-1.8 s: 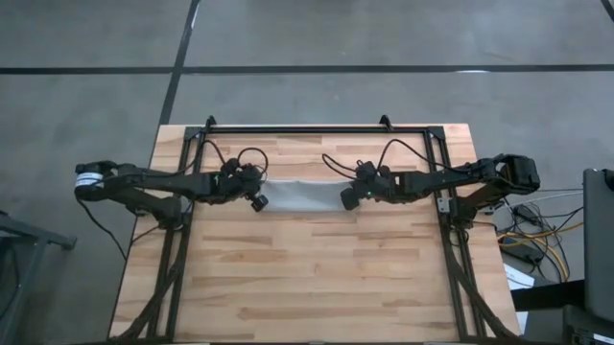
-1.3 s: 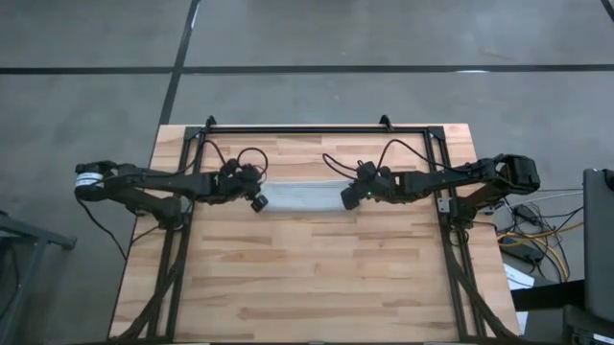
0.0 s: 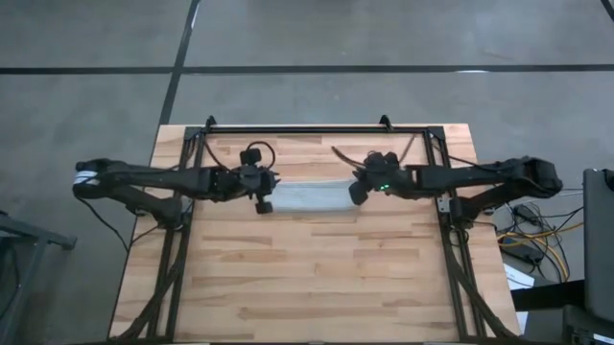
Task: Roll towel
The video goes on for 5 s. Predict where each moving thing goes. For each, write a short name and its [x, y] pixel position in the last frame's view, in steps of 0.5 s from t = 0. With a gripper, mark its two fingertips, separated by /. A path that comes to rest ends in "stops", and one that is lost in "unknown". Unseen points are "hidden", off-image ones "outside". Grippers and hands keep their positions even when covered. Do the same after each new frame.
robot's left gripper: [278, 174]/[280, 179] [271, 183]/[271, 187] [268, 203]/[267, 206] [268, 204]/[269, 206] [259, 194]/[262, 194] [257, 196]/[259, 196] [258, 189]/[260, 190] [280, 183]/[281, 185] [268, 178]/[268, 181] [263, 184]/[263, 185] [259, 187]/[260, 186]
robot's right gripper: [353, 173]/[356, 171] [360, 179]/[362, 176] [357, 200]/[359, 197] [347, 206]/[347, 204] [344, 200]/[345, 198] [352, 182]/[353, 179] [373, 173]/[374, 171] [378, 171]/[379, 169] [376, 172]/[378, 170] stops

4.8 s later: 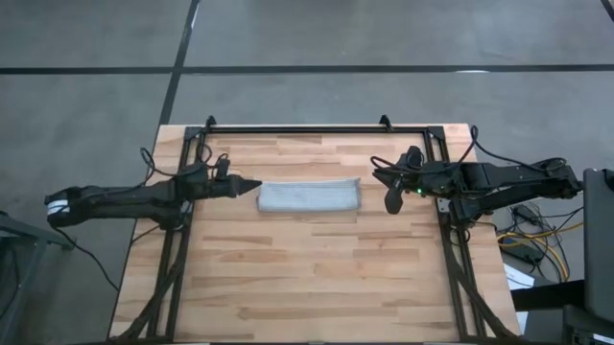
robot's left gripper: [261, 183]/[262, 182] [258, 189]/[260, 186] [252, 188]/[258, 181] [254, 190]/[262, 185] [257, 195]/[266, 191] [258, 198]/[267, 193] [261, 200]/[271, 195] [264, 200]/[267, 199] [266, 200]/[266, 200] [261, 202]/[261, 202] [255, 195]/[256, 195]

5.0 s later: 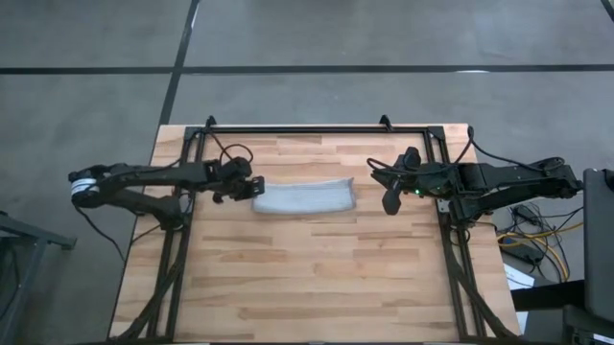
robot's left gripper: [255, 195]/[256, 195] [259, 199]/[261, 198] [248, 201]/[257, 200] [250, 203]/[259, 201] [253, 207]/[263, 205] [249, 207]/[259, 205] [254, 204]/[263, 201] [255, 206]/[264, 204] [260, 205]/[261, 205] [261, 206]/[261, 206] [264, 199]/[264, 199]

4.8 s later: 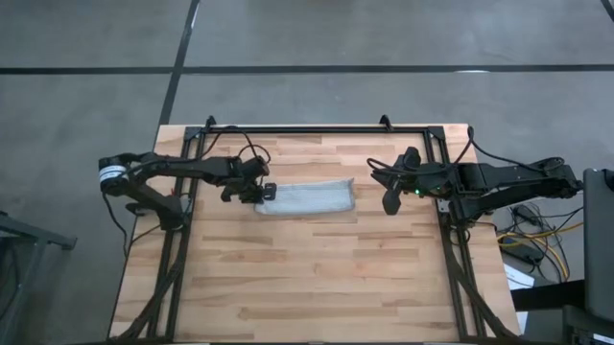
light grey towel: [305, 197] [306, 197] [308, 196] [310, 196] [315, 194] [318, 194] stops
robot's left gripper: [261, 203]/[262, 203] [265, 198]/[265, 198] [268, 198]/[268, 198] [272, 195]/[272, 195] [281, 190]/[282, 190] [284, 190]/[284, 190] [285, 189]/[286, 190] [286, 192]/[286, 192] [285, 192]/[285, 193] [285, 191]/[286, 192] [291, 184]/[292, 185]

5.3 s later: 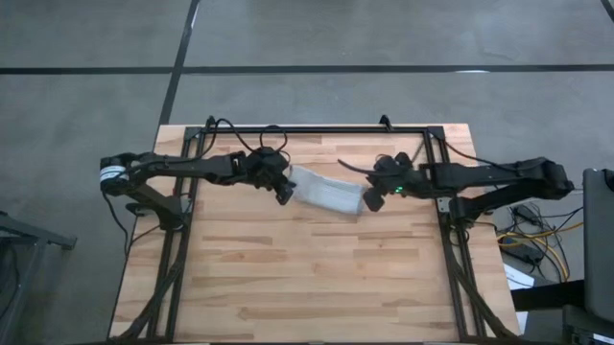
light grey towel: [324, 191] [324, 191] [325, 191] [325, 191] [327, 191] [327, 192] [328, 191] [329, 192] [330, 193] [333, 194] [338, 195]
robot's left gripper: [294, 184]/[295, 184] [295, 185]/[295, 185] [296, 185]/[296, 186] [297, 184]/[297, 185] [299, 185]/[300, 186] [299, 186]/[300, 187] [301, 185]/[302, 185] [304, 185]/[304, 186] [306, 188]/[306, 189] [310, 191]/[310, 191] [328, 195]/[328, 195]
robot's right gripper: [367, 177]/[369, 175] [367, 193]/[368, 192] [360, 198]/[361, 197] [365, 198]/[367, 197] [364, 195]/[365, 195] [364, 195]/[365, 195] [366, 196]/[367, 196] [360, 199]/[362, 199] stops

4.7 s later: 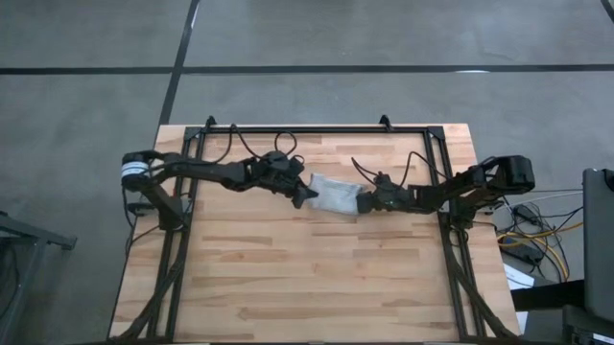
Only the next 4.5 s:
robot's left gripper: [316, 193]/[317, 194] [334, 194]/[334, 195] [339, 190]/[340, 191] [339, 184]/[340, 186] [338, 184]/[340, 188] [338, 183]/[341, 189] [338, 183]/[341, 189] [336, 184]/[339, 191] [328, 188]/[330, 196] [321, 194]/[322, 202]
robot's right gripper: [356, 199]/[358, 198] [356, 199]/[358, 198] [356, 199]/[358, 198] [356, 199]/[358, 198] [356, 199]/[358, 198] [356, 199]/[358, 198] [356, 193]/[357, 192] stops

